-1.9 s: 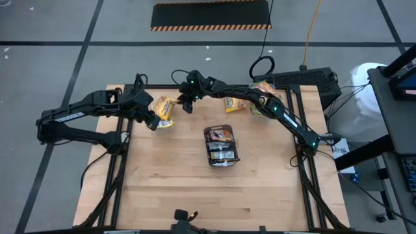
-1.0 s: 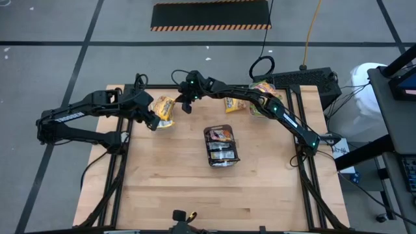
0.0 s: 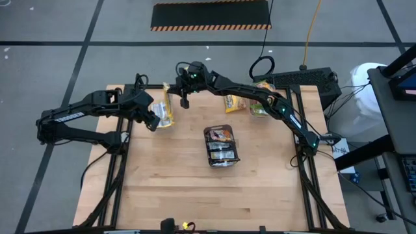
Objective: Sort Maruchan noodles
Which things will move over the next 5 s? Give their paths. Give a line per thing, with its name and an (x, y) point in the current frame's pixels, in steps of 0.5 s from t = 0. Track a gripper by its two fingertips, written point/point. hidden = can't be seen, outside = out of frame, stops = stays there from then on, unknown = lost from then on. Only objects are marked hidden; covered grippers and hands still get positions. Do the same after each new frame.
yellow noodle packet: (166, 101) (165, 104) (162, 108) (160, 112) stops
robot's left gripper: (158, 118)/(160, 119) (151, 115)/(153, 117) (150, 116)/(152, 117) (150, 116)/(152, 117) (150, 115)/(152, 117) (151, 112)/(153, 113) (157, 110)/(158, 113) (159, 119)/(160, 121) (163, 113)/(164, 115) stops
robot's right gripper: (167, 91)/(167, 91) (165, 100)/(165, 100) (161, 109)/(161, 109) (161, 118)/(161, 118) (166, 116)/(166, 116) stops

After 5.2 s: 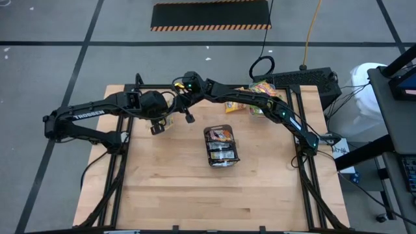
yellow noodle packet: (162, 114) (162, 113) (161, 110) (161, 110) (161, 109) stops
robot's left gripper: (163, 113)/(164, 116) (162, 114)/(162, 114) (156, 115)/(156, 115) (151, 117)/(151, 117) (157, 111)/(157, 111) (155, 103)/(155, 103) (153, 103)/(153, 103) (147, 100)/(147, 100) (146, 100)/(146, 100) (149, 104)/(149, 104) (158, 108)/(158, 108)
robot's right gripper: (166, 113)/(166, 113) (166, 112)/(166, 112) (166, 108)/(166, 108) (167, 99)/(167, 99) (168, 97)/(168, 97) (168, 97)/(168, 97) (168, 97)/(168, 97) (168, 98)/(168, 98) (168, 98)/(168, 98) (168, 98)/(168, 98) (170, 95)/(170, 95)

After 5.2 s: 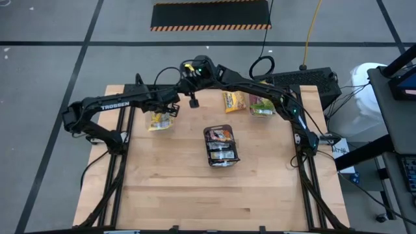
robot's left gripper: (163, 107)/(163, 107) (162, 107)/(162, 107) (159, 103)/(159, 103) (158, 100)/(159, 101) (159, 100)/(160, 100) (162, 99)/(163, 99) (163, 99)/(164, 99) (153, 91)/(154, 91) (144, 89)/(144, 90) (144, 93)/(144, 93) (144, 93)/(145, 93)
robot's right gripper: (172, 92)/(172, 92) (177, 90)/(177, 90) (177, 93)/(177, 93) (178, 94)/(178, 94) (178, 94)/(178, 94) (181, 88)/(181, 88) (182, 85)/(182, 85) (174, 81)/(174, 81) (162, 78)/(162, 78) (171, 91)/(171, 91) (170, 95)/(170, 95)

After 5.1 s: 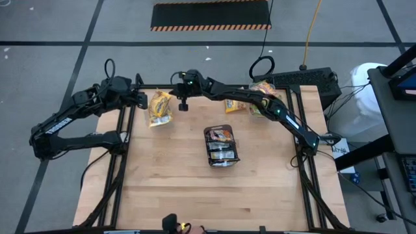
robot's right gripper: (169, 94)/(169, 94) (164, 89)/(164, 89) (168, 94)/(168, 90) (171, 95)/(171, 91) (170, 97)/(170, 94) (171, 99)/(171, 95) (170, 99)/(170, 97) (167, 95)/(167, 95) (166, 92)/(166, 92) (164, 107)/(163, 107) (160, 114)/(160, 114)

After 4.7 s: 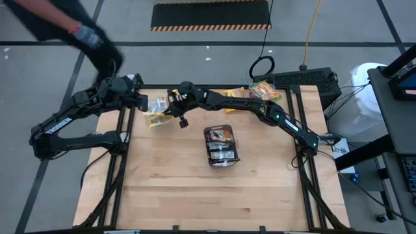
robot's left gripper: (147, 96)/(148, 96) (147, 96)/(148, 97) (147, 97)/(148, 97) (147, 97)/(148, 97) (148, 97)/(148, 97) (148, 97)/(148, 97) (148, 97)/(148, 97) (148, 97)/(148, 97) (148, 97)/(149, 97) (159, 97)/(160, 97) (186, 93)/(186, 94)
robot's right gripper: (162, 113)/(162, 113) (157, 110)/(157, 110) (158, 114)/(158, 114) (157, 110)/(157, 110) (157, 111)/(157, 111) (157, 114)/(157, 114) (159, 119)/(158, 117) (156, 114)/(155, 112) (165, 96)/(165, 94) (192, 75)/(193, 73) (224, 68)/(225, 66)

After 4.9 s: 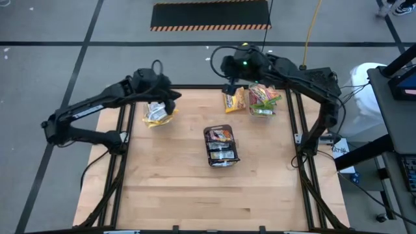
robot's left gripper: (180, 95)/(181, 96) (205, 81)/(206, 82) (207, 83)/(207, 84) (201, 85)/(202, 86) (196, 84)/(196, 85) (196, 84)/(196, 85) (195, 86)/(196, 86) (194, 90)/(194, 90) stops
robot's right gripper: (220, 69)/(221, 66) (238, 74)/(238, 72) (237, 85)/(237, 85) (232, 91)/(232, 89) (223, 83)/(224, 81) (224, 80)/(224, 79) (225, 93)/(225, 90) (233, 103)/(233, 100) stops

